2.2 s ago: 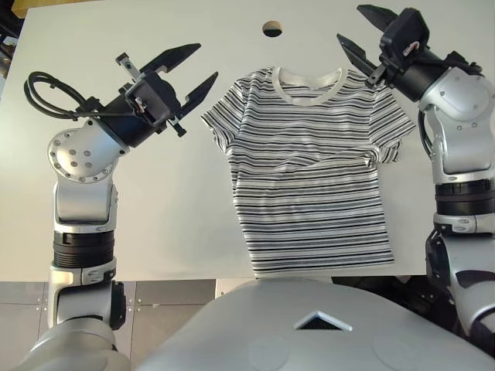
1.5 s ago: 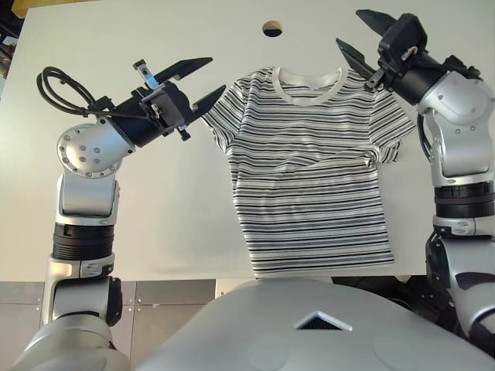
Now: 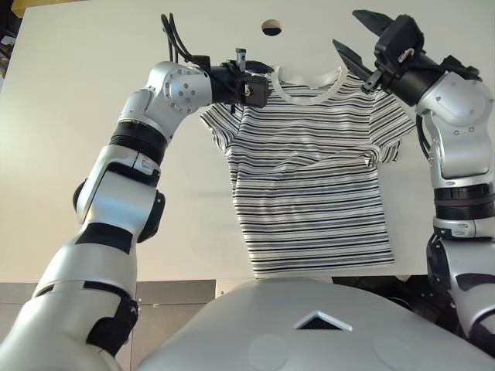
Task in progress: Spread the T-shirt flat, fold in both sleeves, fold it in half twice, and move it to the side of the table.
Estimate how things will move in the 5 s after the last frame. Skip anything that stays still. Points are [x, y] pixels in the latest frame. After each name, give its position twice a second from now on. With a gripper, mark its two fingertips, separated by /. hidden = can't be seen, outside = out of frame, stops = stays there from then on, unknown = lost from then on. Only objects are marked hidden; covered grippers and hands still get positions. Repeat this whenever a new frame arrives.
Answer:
black and white striped T-shirt: [309, 164] [312, 162] [310, 155] [309, 154] [298, 152] [281, 148] [268, 144] [270, 145] [282, 155] [292, 169] [288, 170]
left gripper: [275, 70]/[273, 90] [277, 90]/[275, 103] [236, 70]/[240, 86] [250, 66]/[251, 83] [243, 78]/[242, 96] [223, 85]/[221, 104] [218, 50]/[217, 61] [235, 6]/[235, 19] [237, 17]/[238, 48] [237, 25]/[236, 55] [228, 47]/[226, 73]
right gripper: [352, 12]/[333, 39] [352, 5]/[332, 33] [344, 6]/[324, 35] [343, 6]/[323, 36] [343, 4]/[322, 34] [342, 4]/[321, 34] [328, 62]/[317, 90] [312, 160]/[317, 182] [323, 193]/[332, 212] [327, 201]/[334, 219] [319, 175]/[324, 194]

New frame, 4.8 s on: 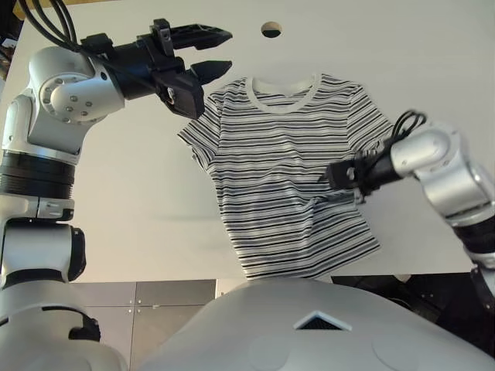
black and white striped T-shirt: [288, 170] [288, 170] [288, 170] [288, 170] [280, 168] [280, 168] [280, 168] [277, 168] [268, 168] stops
left gripper: [233, 35]/[232, 63] [220, 65]/[217, 88] [208, 96]/[202, 112] [195, 126]/[187, 137] [175, 130]/[168, 141] [168, 127]/[161, 139] [178, 130]/[171, 141] [181, 133]/[174, 142] [168, 134]/[166, 138] [174, 119]/[172, 123] [185, 99]/[183, 103]
right gripper: [317, 181]/[322, 199] [323, 167]/[327, 187] [329, 153]/[332, 175] [335, 138]/[337, 163] [335, 137]/[338, 162] [335, 139]/[338, 164] [334, 141]/[337, 165] [333, 142]/[337, 166] [332, 145]/[335, 168] [329, 148]/[333, 171] [329, 150]/[332, 172]

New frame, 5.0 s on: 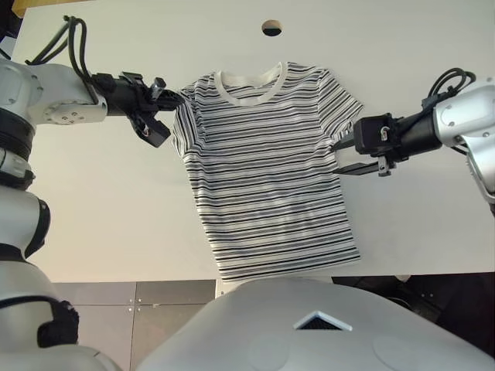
left gripper: [185, 99]/[183, 103] [218, 109]/[215, 114] [233, 120]/[227, 128] [237, 66]/[230, 87] [222, 38]/[217, 62] [222, 40]/[217, 63] [221, 45]/[216, 67] [217, 44]/[211, 66] [204, 49]/[200, 71] [203, 52]/[198, 73] [200, 56]/[196, 77]
right gripper: [329, 150]/[332, 172] [329, 153]/[332, 176] [328, 153]/[330, 175] [366, 52]/[360, 78] [379, 73]/[379, 91] [360, 87]/[363, 103] [355, 94]/[357, 103] [349, 100]/[350, 104] [353, 69]/[355, 73] [346, 56]/[348, 61] [298, 90]/[299, 95]

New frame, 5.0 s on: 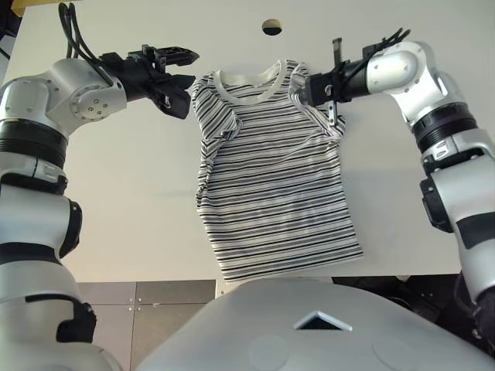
black and white striped T-shirt: [273, 171] [271, 173] [271, 173] [271, 173] [271, 173] [271, 173] [271, 173] [271, 173] [276, 182] [278, 178] [277, 161]
left gripper: [200, 56]/[196, 77] [196, 60]/[193, 81] [217, 125]/[210, 144] [222, 231]/[207, 240] [227, 239]/[207, 255] [254, 246]/[230, 264] [254, 249]/[235, 264] [248, 254]/[239, 262] [244, 262]/[240, 266] [239, 226]/[236, 231] [233, 160]/[230, 167]
right gripper: [298, 90]/[299, 95] [275, 105]/[279, 127] [312, 101]/[319, 136] [336, 189]/[351, 209] [334, 196]/[349, 217] [337, 204]/[353, 222] [334, 218]/[349, 231] [337, 239]/[345, 246] [352, 256]/[356, 260] [358, 228]/[361, 233] [353, 173]/[354, 178]

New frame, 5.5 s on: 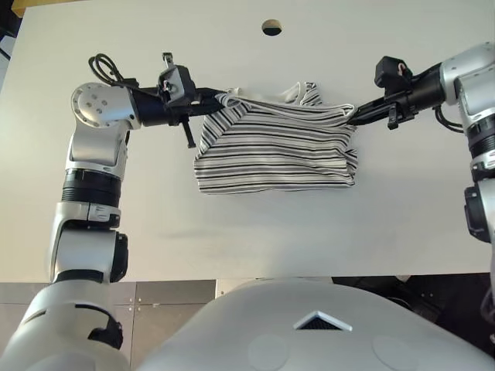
black and white striped T-shirt: [276, 143] [272, 136] [268, 129] [264, 124] [259, 123] [259, 123] [259, 121] [258, 118] [250, 121] stops
left gripper: [227, 94]/[225, 104] [226, 87]/[224, 96] [224, 79]/[223, 88] [218, 77]/[219, 87] [206, 72]/[214, 88] [224, 41]/[234, 72] [253, 51]/[255, 83] [260, 89]/[258, 118] [252, 94]/[250, 119] [252, 93]/[252, 119] [241, 94]/[240, 120]
right gripper: [348, 118]/[347, 123] [344, 104]/[339, 112] [339, 90]/[331, 102] [333, 76]/[318, 96] [301, 64]/[284, 100] [272, 73]/[263, 120] [269, 80]/[261, 130] [267, 74]/[258, 127] [265, 63]/[254, 110] [258, 71]/[255, 123] [254, 71]/[258, 124]

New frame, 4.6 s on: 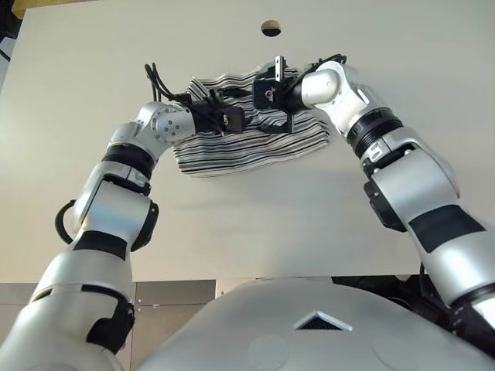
black and white striped T-shirt: [249, 123] [249, 120] [249, 119] [248, 118] [245, 118] [241, 118] [244, 121] [244, 117] [241, 120] [280, 139] [300, 136]
left gripper: [252, 93]/[252, 119] [239, 94]/[237, 120] [226, 86]/[227, 111] [223, 84]/[225, 110] [198, 89]/[203, 113] [151, 88]/[161, 110] [102, 94]/[114, 115] [117, 57]/[131, 84] [121, 53]/[135, 81] [135, 46]/[148, 75] [148, 48]/[159, 76]
right gripper: [256, 74]/[256, 128] [254, 70]/[258, 123] [256, 70]/[259, 122] [256, 70]/[259, 122] [257, 71]/[259, 122] [257, 71]/[258, 123] [257, 72]/[258, 124] [261, 60]/[263, 115] [228, 87]/[234, 138] [261, 117]/[289, 154] [281, 84]/[304, 127]

